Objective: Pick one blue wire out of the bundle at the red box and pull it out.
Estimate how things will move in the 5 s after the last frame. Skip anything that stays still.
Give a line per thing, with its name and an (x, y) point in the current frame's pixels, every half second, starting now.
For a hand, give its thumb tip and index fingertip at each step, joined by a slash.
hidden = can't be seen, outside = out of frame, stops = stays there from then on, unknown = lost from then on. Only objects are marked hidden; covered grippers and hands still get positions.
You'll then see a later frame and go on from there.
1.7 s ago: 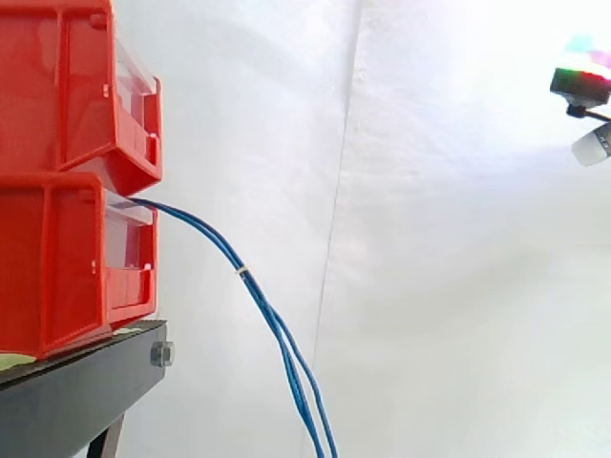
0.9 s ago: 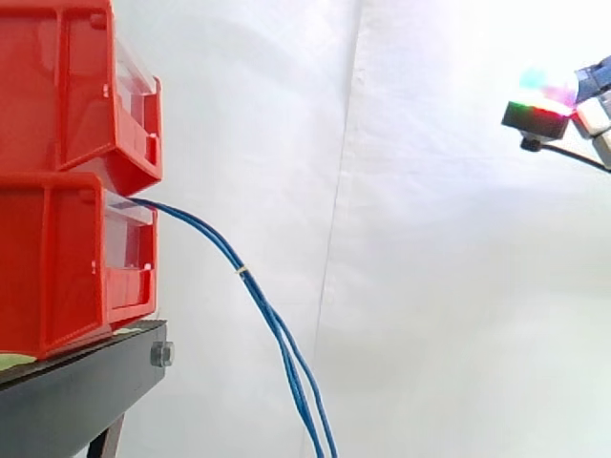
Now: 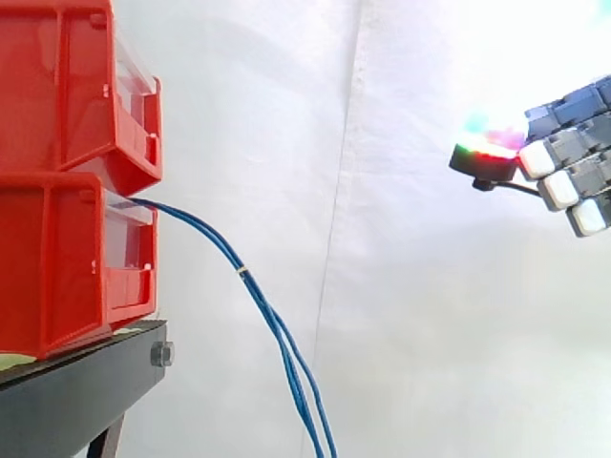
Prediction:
five-fingered robot hand: (586, 6)/(468, 124) (545, 34)/(428, 169) (514, 69)/(394, 202) (486, 104)/(362, 234) (448, 142)/(329, 266) (405, 182)/(294, 300) (379, 203)/(270, 317) (357, 219)/(246, 330) (312, 262)/(203, 362) (293, 284)/(195, 369) (272, 264)/(178, 330)

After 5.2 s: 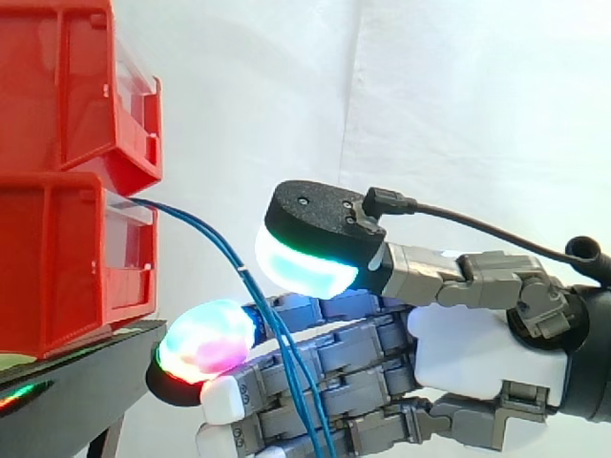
blue wire with yellow band: (262, 298) (262, 298) (262, 298) (272, 292) (282, 286) (282, 286) (275, 289) (267, 293) stops
blue wire: (257, 300) (257, 300) (257, 300) (266, 294) (276, 289) (276, 289) (269, 292) (262, 295) stops
blue wire: (259, 299) (259, 299) (259, 299) (269, 293) (279, 288) (278, 288) (271, 291) (264, 295) stops
five-fingered robot hand: (270, 263)/(176, 330) (266, 272)/(174, 318) (283, 323)/(194, 367) (287, 289)/(207, 322) (292, 255)/(220, 277) (291, 240)/(223, 260) (286, 239)/(218, 263) (282, 237)/(214, 266) (280, 253)/(213, 277) (279, 274)/(212, 291) (276, 275)/(207, 292)

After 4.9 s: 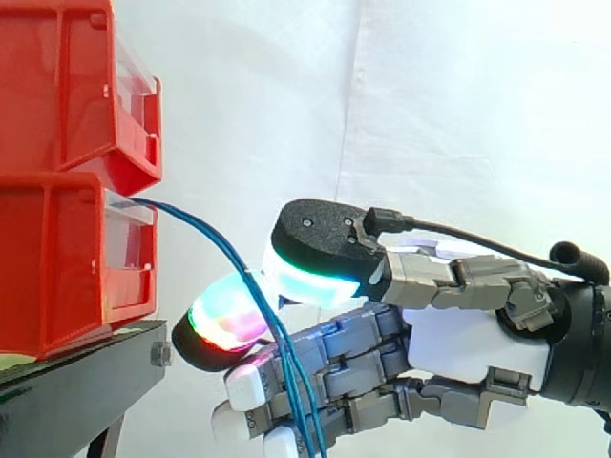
blue wire with yellow band: (262, 296) (273, 290) (284, 286) (300, 272) (315, 256) (328, 242) (338, 239) (328, 234) (323, 223) (321, 218) (336, 238)
blue wire: (257, 298) (268, 292) (278, 289) (292, 277) (308, 262) (323, 248) (324, 243) (317, 238) (312, 226) (308, 221) (309, 242)
blue wire: (259, 297) (270, 291) (280, 287) (295, 275) (311, 259) (326, 244) (328, 239) (321, 236) (316, 226) (314, 222) (321, 238)
five-fingered robot hand: (276, 277)/(205, 293) (278, 268)/(215, 286) (275, 268)/(221, 281) (277, 252)/(226, 259) (287, 228)/(234, 235) (299, 210)/(243, 216) (295, 198)/(248, 210) (297, 202)/(252, 207) (297, 198)/(256, 201) (296, 196)/(256, 199) (294, 210)/(239, 210)

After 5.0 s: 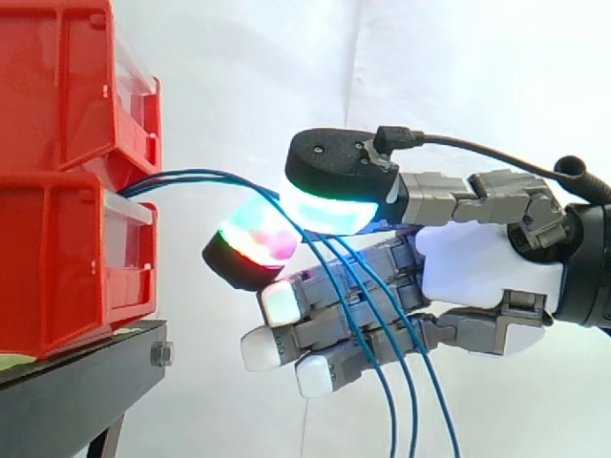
blue wire with yellow band: (336, 238) (347, 237) (350, 235) (349, 232) (354, 230) (323, 223) (360, 224) (350, 224) (343, 224) (348, 227) (356, 228)
blue wire: (309, 242) (298, 252) (284, 262) (272, 268) (271, 268) (268, 271) (278, 266) (281, 265) (281, 264) (278, 267) (266, 274)
blue wire: (321, 238) (334, 238) (340, 236) (339, 233) (340, 231) (315, 224) (347, 226) (346, 224) (341, 223) (298, 250) (271, 268)
five-fingered robot hand: (294, 210)/(239, 210) (295, 190)/(239, 207) (295, 181)/(240, 203) (297, 182)/(243, 199) (293, 176)/(243, 199) (298, 191)/(248, 198) (292, 167)/(258, 194) (291, 168)/(259, 193) (293, 172)/(259, 193) (294, 185)/(255, 197) (295, 172)/(251, 198)

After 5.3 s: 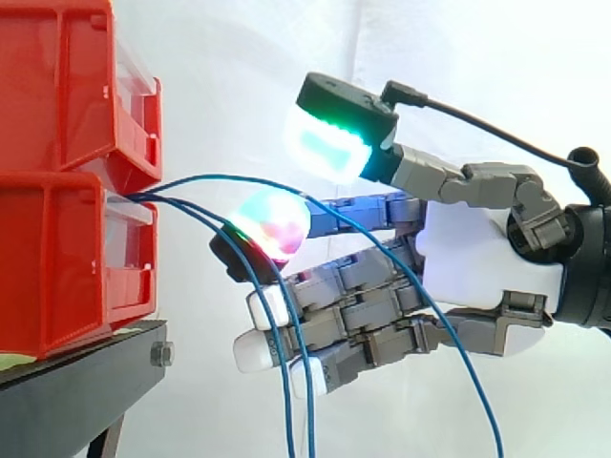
blue wire with yellow band: (361, 229) (351, 228) (345, 229) (361, 231) (361, 233) (367, 227) (374, 222) (388, 207) (377, 220) (373, 228) (374, 228)
blue wire: (273, 268) (274, 268) (261, 275) stops
five-fingered robot hand: (296, 146)/(249, 198) (290, 174)/(249, 196) (292, 178)/(256, 199) (293, 164)/(258, 202) (292, 179)/(263, 204) (296, 173)/(270, 197) (306, 172)/(286, 196) (316, 161)/(301, 181) (317, 177)/(303, 198) (316, 188)/(299, 210) (316, 188)/(299, 210)

